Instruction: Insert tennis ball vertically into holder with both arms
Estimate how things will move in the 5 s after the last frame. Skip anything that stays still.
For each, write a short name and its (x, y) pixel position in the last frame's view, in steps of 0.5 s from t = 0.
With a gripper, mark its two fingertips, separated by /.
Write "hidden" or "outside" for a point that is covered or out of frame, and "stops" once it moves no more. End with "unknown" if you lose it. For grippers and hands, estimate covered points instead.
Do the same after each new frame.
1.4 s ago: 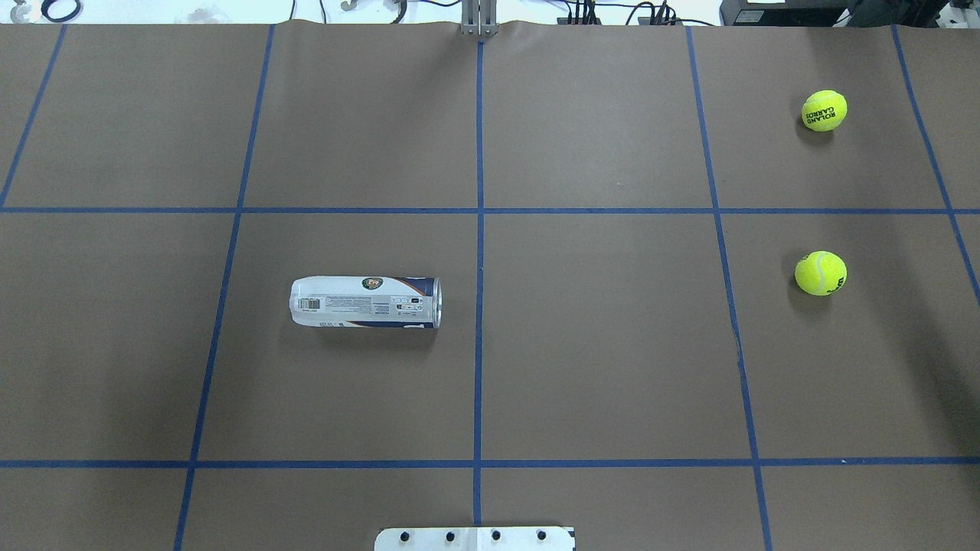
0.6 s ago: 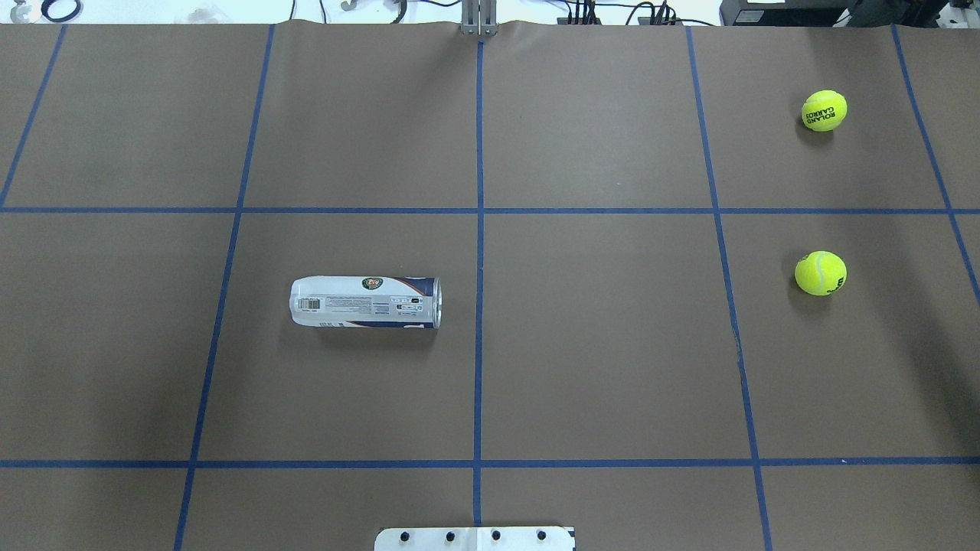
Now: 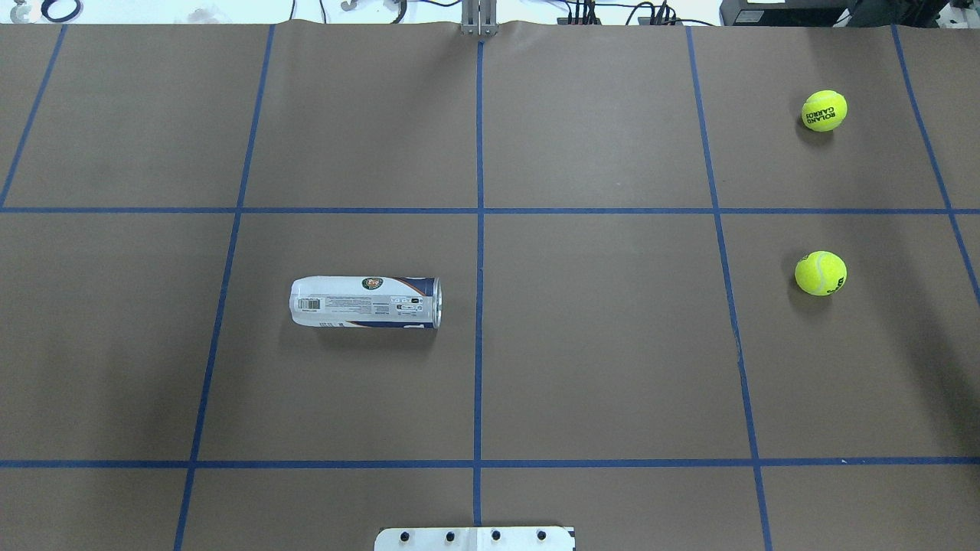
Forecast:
robot's left gripper: outside outside outside (122, 144)/(155, 184) (300, 184)/(324, 235) (393, 233)/(406, 293) (420, 263)/(424, 324) (440, 275)/(439, 334) stops

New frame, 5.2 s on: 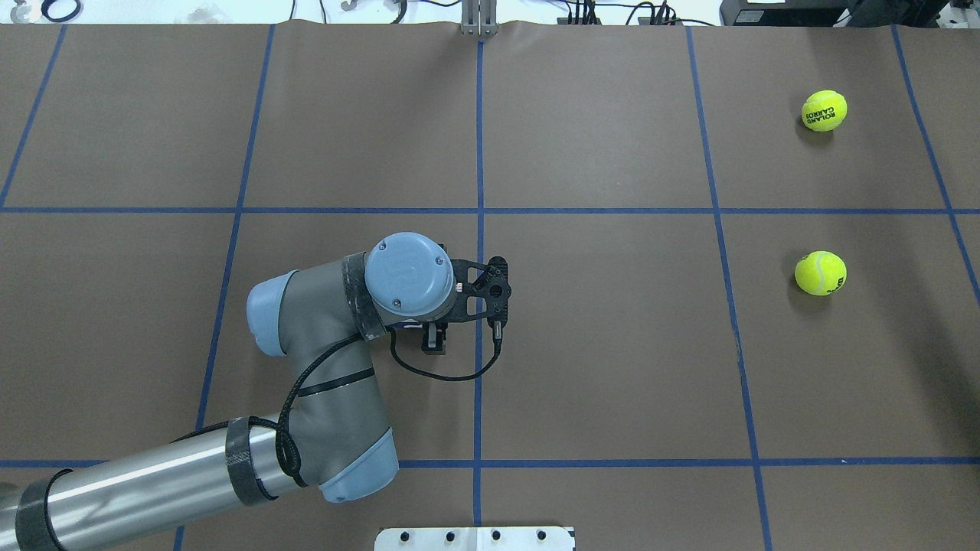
clear tennis ball can: hidden hidden hidden hidden hidden (460, 232) (525, 205) (509, 210) (503, 221) (505, 227) (501, 229)
robot's left gripper: (439, 277)/(437, 333) (437, 277)/(436, 333) (436, 279)/(435, 330) (441, 270)/(441, 315) (478, 221)/(485, 271) (524, 151)/(554, 201) (532, 137)/(577, 178) (502, 149)/(549, 183) (496, 165)/(541, 197) (500, 173)/(545, 205) (492, 176)/(538, 209)
robot's right gripper: outside outside outside outside outside outside (976, 207)/outside (952, 209)/outside (901, 217)/(950, 208) (877, 231)/(926, 220) (866, 237)/(915, 224)

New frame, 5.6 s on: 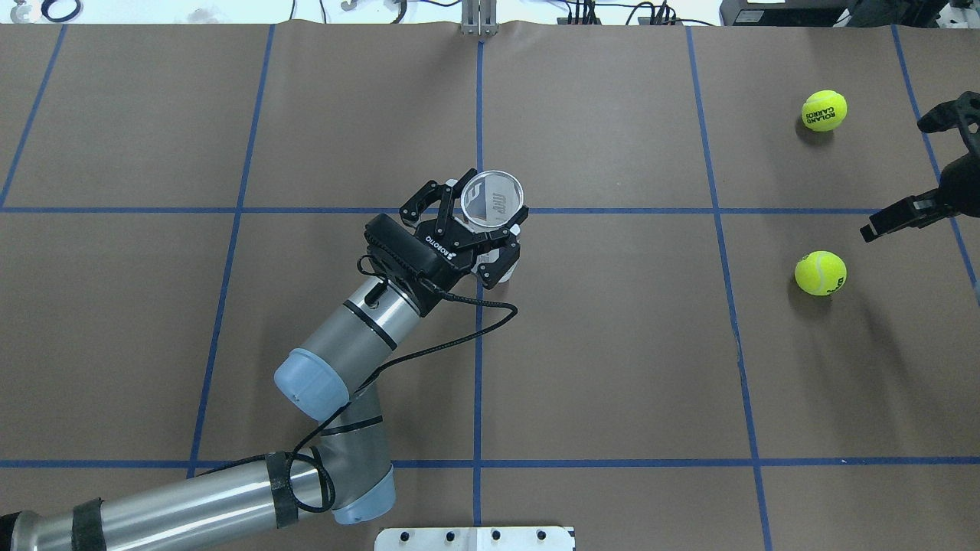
yellow Wilson tennis ball: (821, 274) (821, 274) (821, 274) (821, 274) (821, 274) (816, 267) (802, 248) (752, 196) (699, 169) (626, 163) (539, 166)
robot's right gripper: (865, 236)/(914, 223) (863, 237)/(912, 224) (841, 256)/(891, 242) (813, 278)/(862, 263) (799, 280)/(847, 264) (795, 278)/(833, 265) (782, 255)/(818, 247) (728, 197)/(770, 193) (653, 160)/(698, 167) (567, 152)/(615, 167) (485, 156)/(535, 174)

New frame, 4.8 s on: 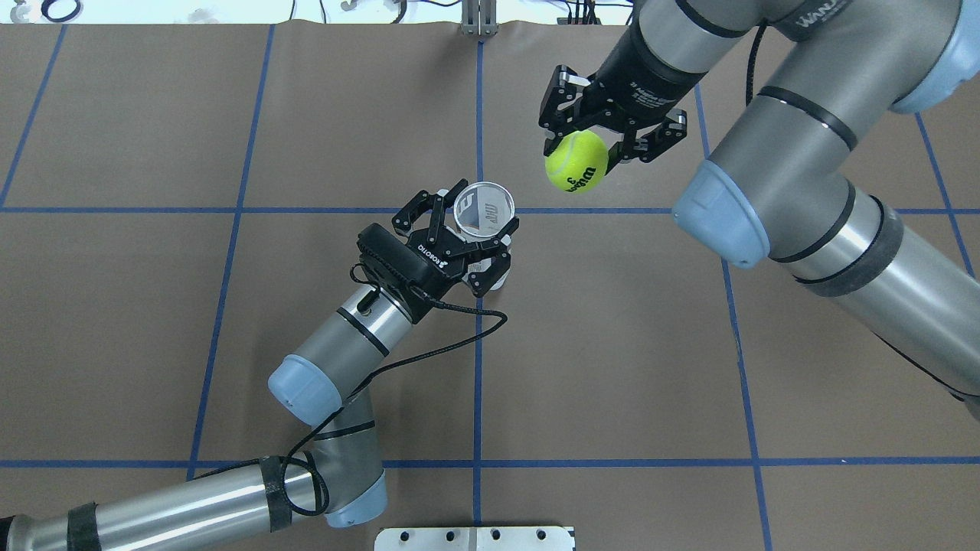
yellow Wilson tennis ball: (576, 161) (494, 175) (485, 196) (485, 205) (485, 224) (485, 258) (485, 267) stops
robot's right gripper: (512, 154)/(562, 171) (467, 166)/(518, 183) (459, 188)/(508, 202) (459, 196)/(508, 210) (452, 190)/(519, 209) (452, 187)/(522, 206) (526, 165)/(591, 181) (659, 122)/(720, 129) (777, 93)/(837, 94) (802, 91)/(858, 93) (792, 112)/(846, 110)

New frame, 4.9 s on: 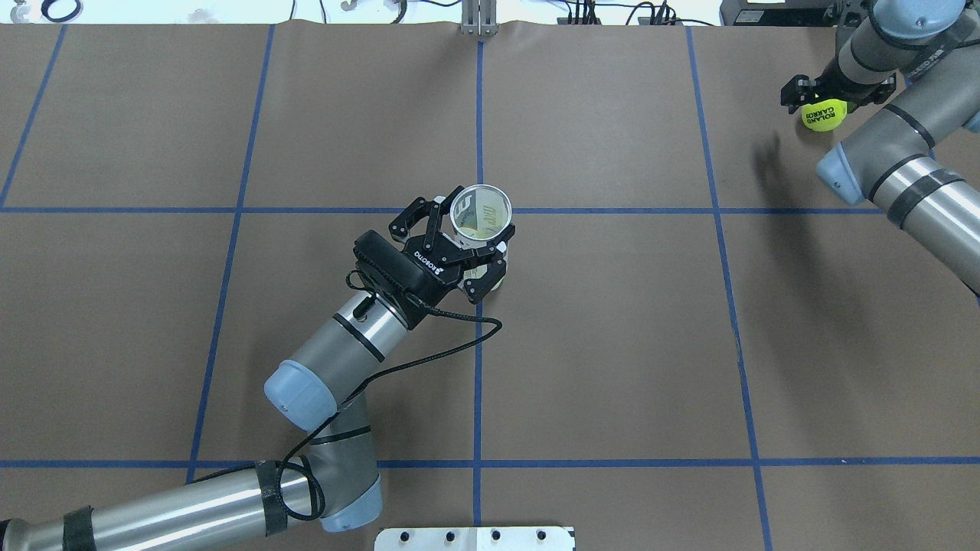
yellow Roland Garros tennis ball: (824, 110) (824, 110) (824, 110) (822, 109) (790, 84) (714, 109) (606, 161) (528, 199) (505, 202) (487, 198) (481, 208)
robot's right gripper: (792, 110)/(846, 109) (793, 120)/(848, 116) (798, 115)/(854, 109) (804, 110)/(843, 106) (771, 84)/(812, 84) (688, 101)/(733, 115) (571, 159)/(617, 183) (499, 188)/(546, 216) (474, 188)/(521, 215) (459, 182)/(504, 207) (458, 188)/(504, 214)

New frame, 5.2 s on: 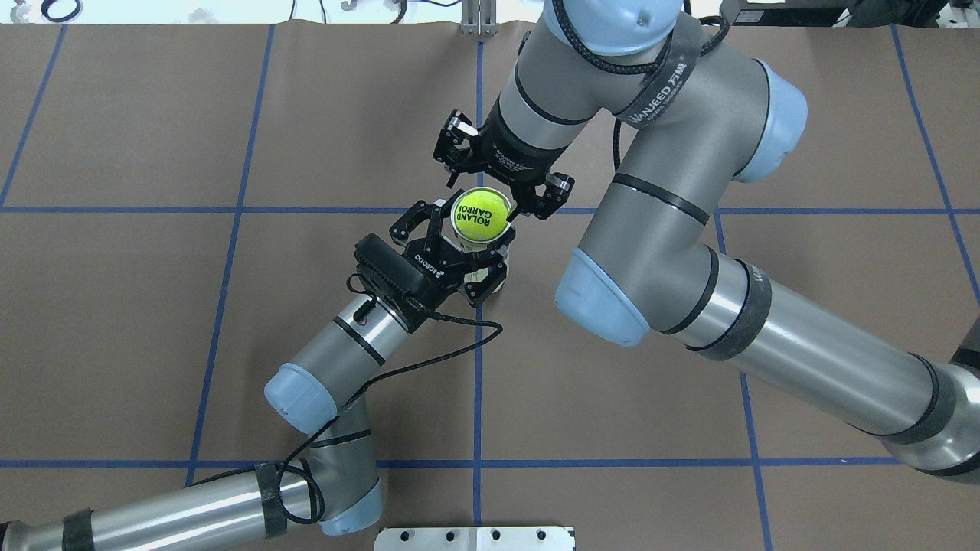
yellow Roland Garros tennis ball: (481, 216) (483, 242) stops
robot's left gripper: (466, 195)/(512, 229) (466, 195)/(512, 229) (453, 190)/(504, 229) (346, 181)/(399, 221) (234, 158)/(292, 193) (168, 109)/(229, 130) (110, 78)/(166, 90) (9, 129)/(66, 137) outside outside outside
robot's right gripper: (453, 183)/(510, 215) (454, 179)/(518, 215) (505, 168)/(567, 203) (590, 153)/(651, 181) (698, 141)/(761, 156) (769, 135)/(834, 139) (814, 122)/(876, 123) (887, 130)/(946, 130) (936, 140)/outside (973, 151)/outside outside

